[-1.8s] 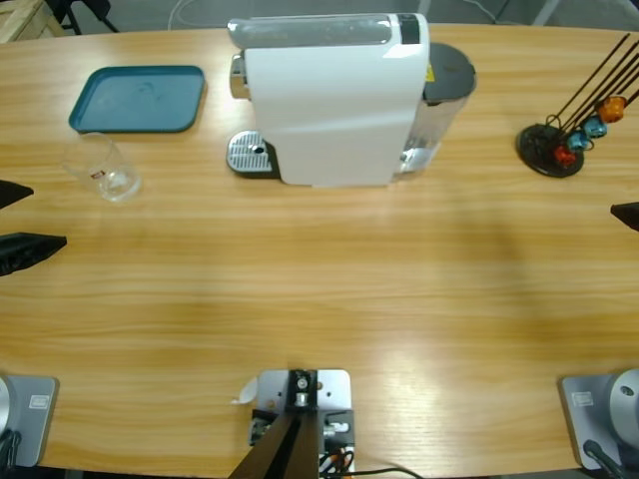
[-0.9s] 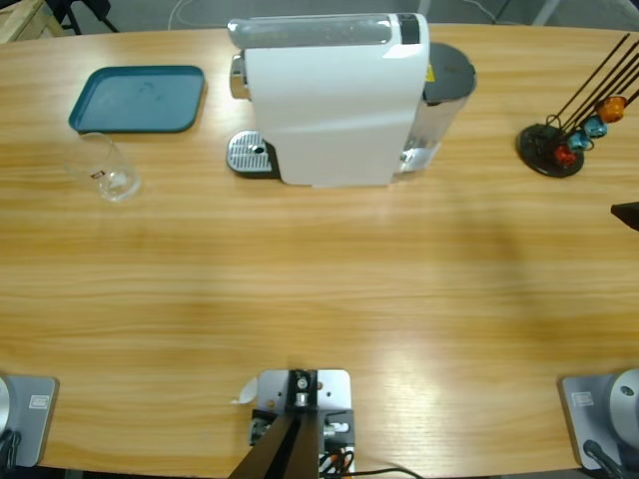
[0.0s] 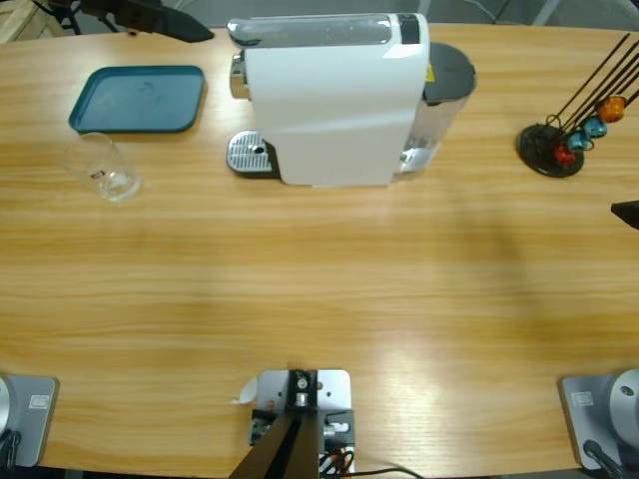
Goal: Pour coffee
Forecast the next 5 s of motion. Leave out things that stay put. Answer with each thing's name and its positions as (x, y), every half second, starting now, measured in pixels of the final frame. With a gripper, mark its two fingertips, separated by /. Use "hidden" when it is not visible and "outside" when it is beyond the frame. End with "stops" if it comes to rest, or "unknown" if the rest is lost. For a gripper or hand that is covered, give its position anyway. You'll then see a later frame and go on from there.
orange coffee capsule: (611, 109) (611, 109) (611, 109) (611, 109) (611, 109) (611, 109) (611, 109) (611, 108) (613, 106) (626, 96) hidden
silver coffee machine lever: (310, 31) (311, 31) (311, 26) (355, 11) (384, 3) stops
left gripper: (215, 36)/(238, 0) (231, 37)/(245, 16) (236, 28)/(246, 15) outside outside outside (164, 95)/(117, 9) (165, 96)/(117, 12) (166, 102)/(119, 20) (169, 117)/(123, 37) (177, 125)/(131, 46)
right gripper: (610, 208)/(637, 162) (609, 208)/(637, 162) (609, 208)/(637, 162) outside outside outside (588, 114)/(615, 105) (592, 115)/(612, 105) (598, 116)/(611, 104) (613, 105)/(625, 93) outside

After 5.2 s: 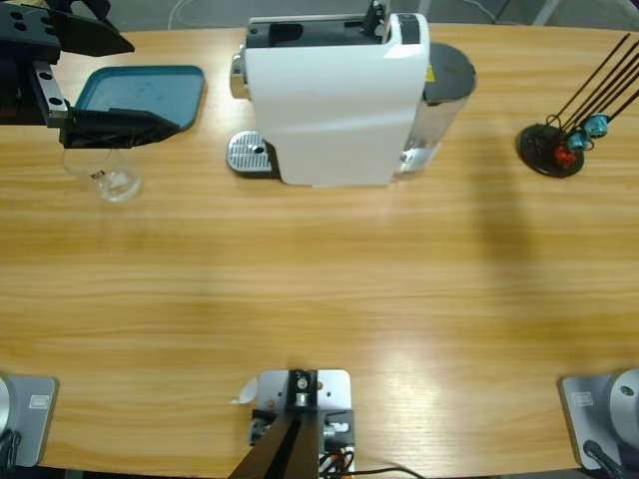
orange coffee capsule: hidden (535, 53) (219, 63) (256, 8) (274, 11) (271, 24) (273, 23) hidden hidden hidden hidden
left gripper: (181, 128)/(135, 49) (116, 179)/(72, 95) (88, 197)/(41, 117) (94, 216)/(50, 138) (97, 220)/(53, 144) (100, 223)/(56, 149) (99, 219)/(55, 146) (100, 215)/(55, 143) (98, 206)/(50, 135) (92, 198)/(44, 127) (91, 197)/(43, 127)
right gripper: outside (517, 81)/(547, 41) (230, 88)/(238, 48) (264, 28)/(269, 4) (279, 31)/(284, 8) (280, 39)/(284, 17) (280, 37)/(285, 17) (269, 48)/(290, 15) (324, 88)/(366, 33) outside outside

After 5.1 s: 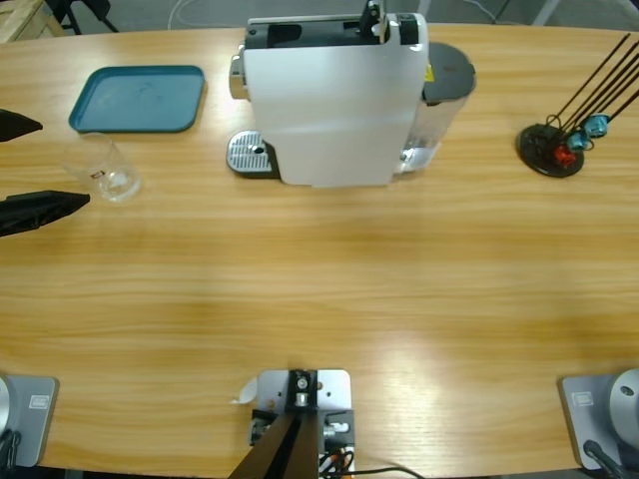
silver coffee machine lever: (379, 3) (359, 4) (318, 14) (308, 22) (308, 31) stops
left gripper: (91, 198)/(43, 127) (91, 198)/(43, 127) (92, 199)/(45, 129) (94, 197)/(46, 131) (94, 192)/(45, 132) (71, 164)/(17, 119) (64, 157)/(17, 130) (97, 168)/(61, 152) (123, 163)/(94, 146) (128, 156)/(102, 140) (137, 162)/(109, 141)
right gripper: outside outside (280, 16)/(273, 3) (278, 23)/(272, 9) (278, 36)/(272, 20) (349, 65)/(371, 23) (462, 146)/(538, 86) (487, 204)/(555, 143) (482, 210)/(550, 150) (469, 208)/(536, 150) (463, 204)/(532, 149)

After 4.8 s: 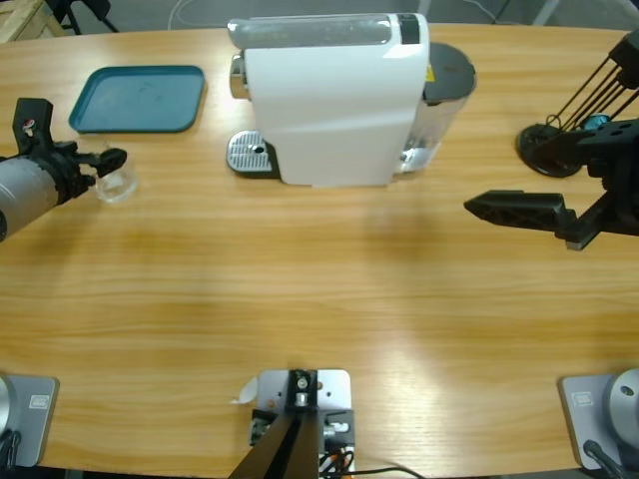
clear glass cup: (102, 169) (120, 163) (141, 124) (196, 131) (220, 130) (234, 130) stops
left gripper: (127, 156)/(101, 140) (150, 162)/(118, 129) (169, 141)/(138, 80) (220, 148)/(207, 94) (241, 147)/(228, 91) (255, 146)/(242, 89) (259, 147)/(245, 88) (263, 148)/(248, 87) (261, 146)/(248, 87) (243, 149)/(232, 91) (194, 147)/(174, 86)
right gripper: (463, 205)/(532, 149) (469, 204)/(538, 150) (501, 214)/(570, 156) (530, 221)/(596, 164) (531, 220)/(598, 163) (531, 220)/(598, 163) (529, 223)/(597, 165) (528, 225)/(595, 167) (527, 227)/(594, 169) (527, 227)/(594, 169) (511, 148)/(588, 92)

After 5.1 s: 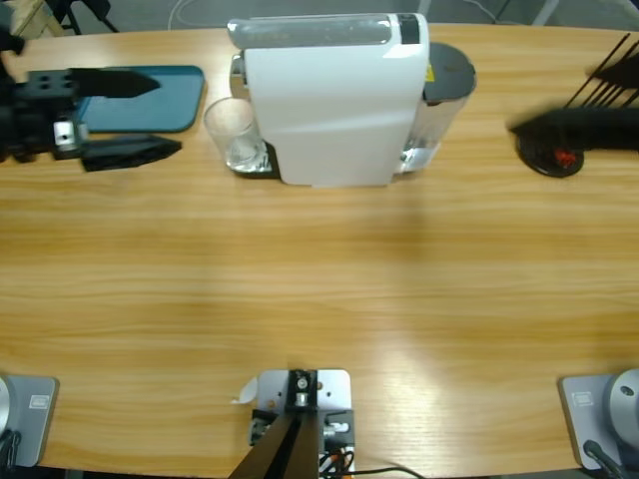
left gripper: (183, 146)/(161, 85) (160, 158)/(129, 104) (137, 171)/(98, 123) (144, 172)/(105, 126) (148, 170)/(109, 125) (148, 168)/(109, 123) stops
right gripper: (507, 128)/(587, 73) outside outside outside (401, 9)/(408, 2) outside outside outside outside (446, 9)/(457, 0) (532, 129)/(562, 102)

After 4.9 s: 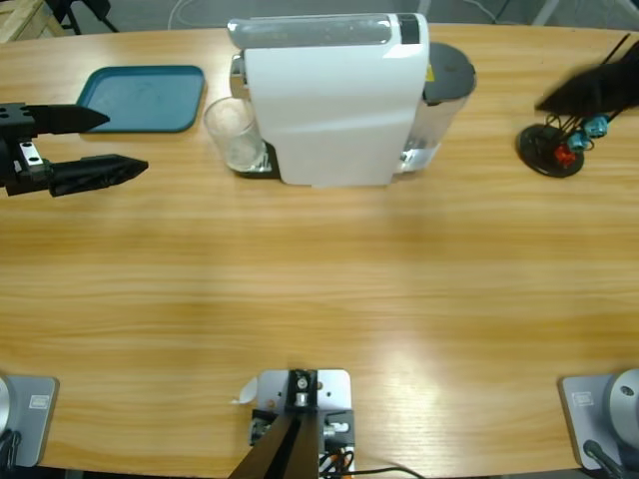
left gripper: (149, 164)/(111, 120) (147, 163)/(108, 122) (149, 160)/(109, 120) (150, 137)/(109, 99) (153, 139)/(112, 102) (153, 142)/(112, 104) (154, 148)/(113, 110) (154, 160)/(115, 119) (154, 168)/(116, 126) (155, 172)/(118, 128) (156, 176)/(119, 130)
right gripper: (534, 108)/(559, 88) (523, 216)/(574, 157) (522, 219)/(574, 162) (509, 224)/(562, 169) (509, 220)/(560, 166) stops

